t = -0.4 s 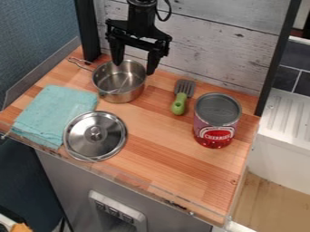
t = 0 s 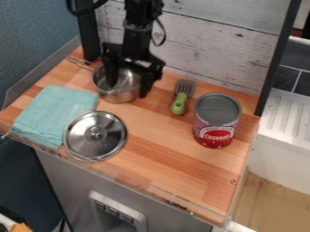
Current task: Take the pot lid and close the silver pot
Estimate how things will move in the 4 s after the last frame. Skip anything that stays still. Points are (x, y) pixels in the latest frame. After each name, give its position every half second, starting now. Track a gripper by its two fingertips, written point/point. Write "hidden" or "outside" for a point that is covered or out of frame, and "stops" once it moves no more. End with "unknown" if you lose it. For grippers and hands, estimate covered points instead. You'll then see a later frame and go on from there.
silver pot lid: (95, 136) (95, 136) (95, 136) (95, 136) (103, 117) (113, 94) (123, 71) (121, 74) (120, 76)
black robot gripper: (111, 87)/(142, 97) (99, 107)/(127, 118) (86, 128)/(111, 138) (87, 139)/(99, 144) (97, 121)/(105, 124) (107, 97)/(115, 100) (118, 74)/(125, 76) (116, 77)/(124, 79) (115, 79)/(124, 80)

